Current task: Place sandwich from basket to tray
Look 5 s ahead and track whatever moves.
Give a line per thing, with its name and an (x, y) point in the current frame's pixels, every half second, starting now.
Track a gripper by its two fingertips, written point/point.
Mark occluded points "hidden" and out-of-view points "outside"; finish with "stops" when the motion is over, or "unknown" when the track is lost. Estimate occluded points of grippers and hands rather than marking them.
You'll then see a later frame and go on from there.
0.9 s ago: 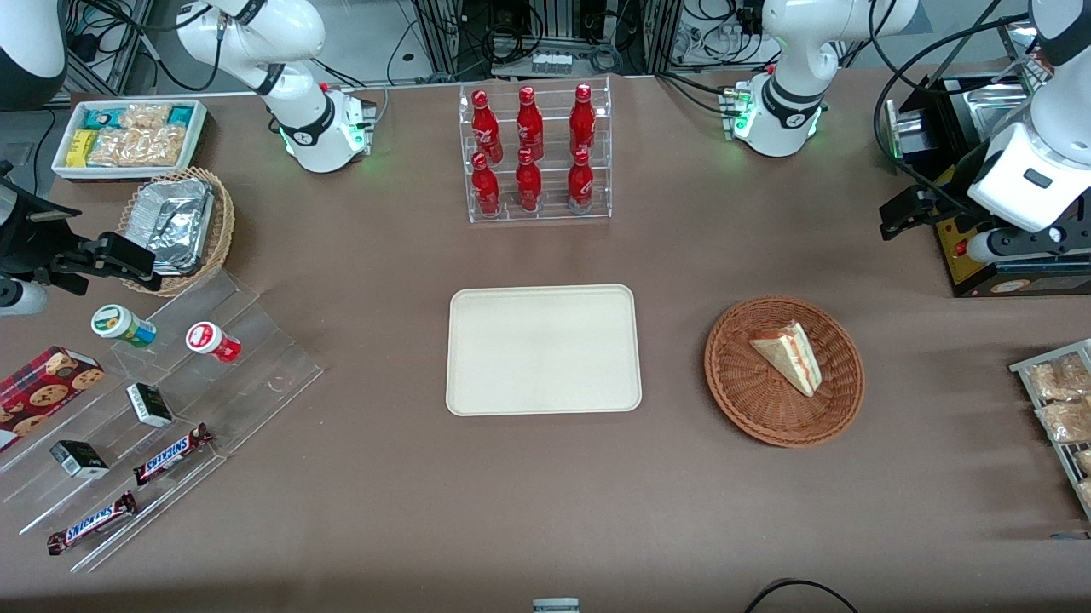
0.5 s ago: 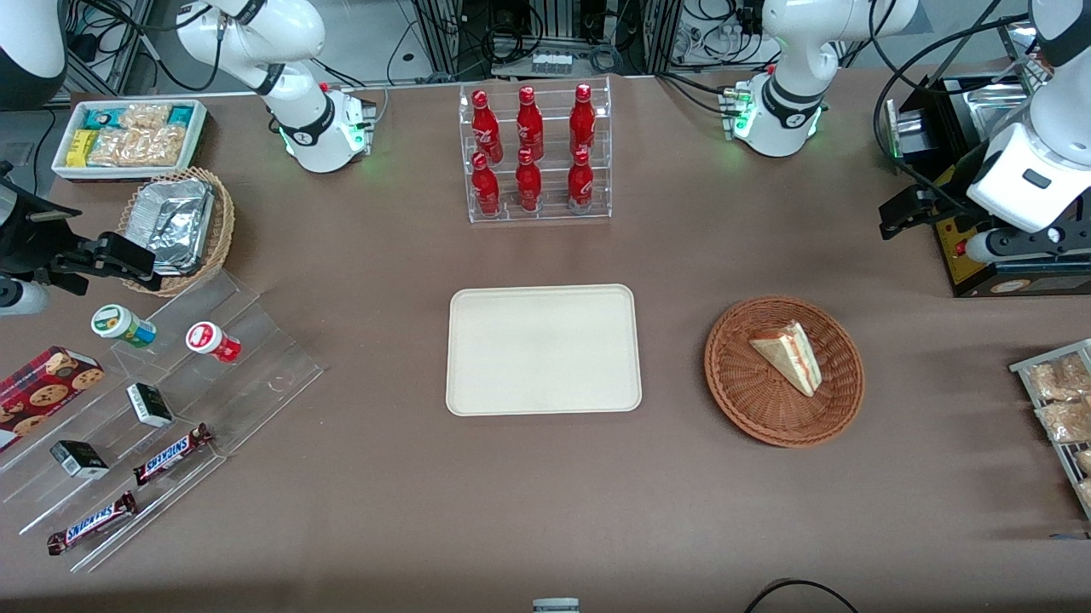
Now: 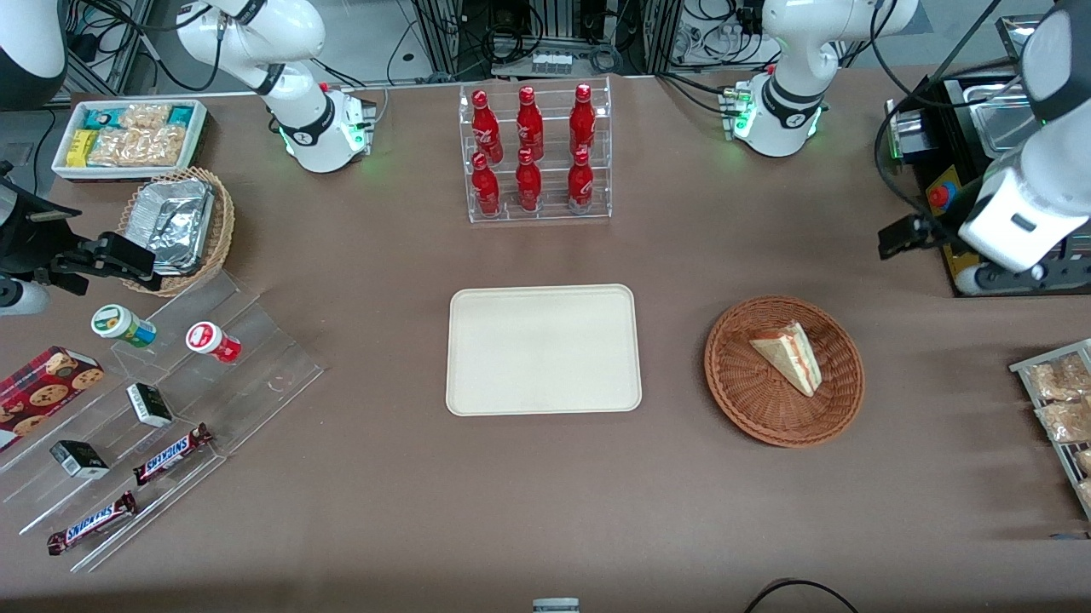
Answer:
triangular sandwich: (789, 356) (789, 356) (789, 356) (789, 356) (789, 356) (789, 356) (789, 357) (791, 357) (794, 349) (746, 350) (690, 347)
gripper: (885, 252)/(950, 245) (870, 313)/(927, 295) (846, 333)/(894, 310) (806, 334)/(851, 311) (792, 337)/(834, 313) (782, 351)/(819, 326) (780, 355)/(801, 339) (786, 351)/(793, 346) (803, 333)/(809, 330) (744, 328)/(752, 326) (684, 322)/(692, 322)

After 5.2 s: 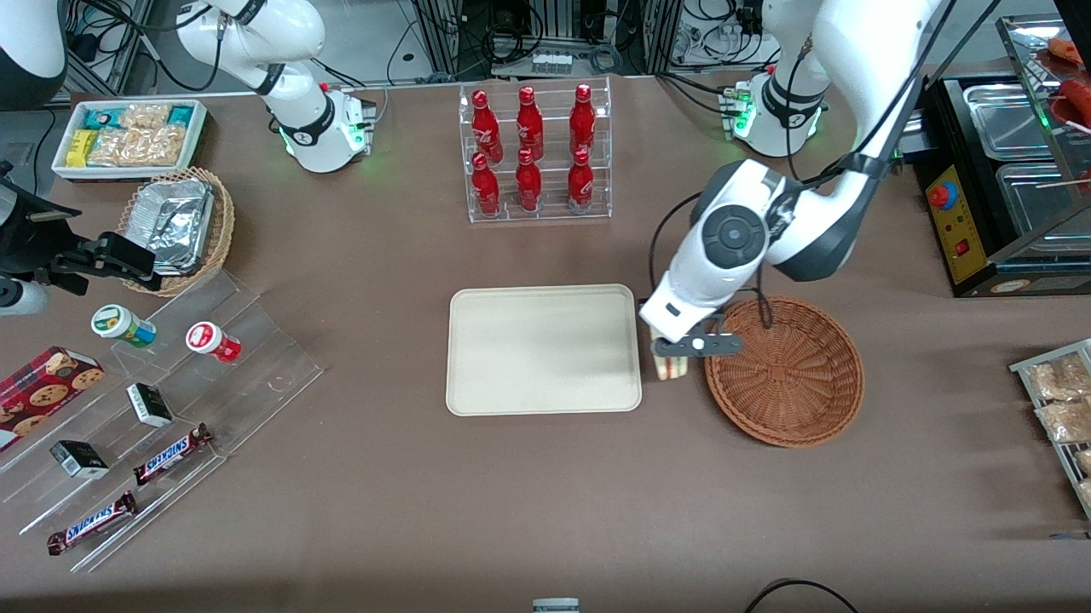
triangular sandwich: (670, 346) (614, 344) (588, 346) (580, 346) (578, 346) (578, 346) hidden (578, 346) stops
gripper: (665, 322)/(672, 321) (610, 321)/(617, 321) (589, 330)/(597, 330) (580, 332)/(587, 333) (573, 333)/(595, 336) (560, 338)/(606, 342) (566, 344)/(615, 347) (622, 357)/(678, 352) (720, 350)/(780, 336) (797, 328)/(860, 313) (879, 280)/(949, 272)

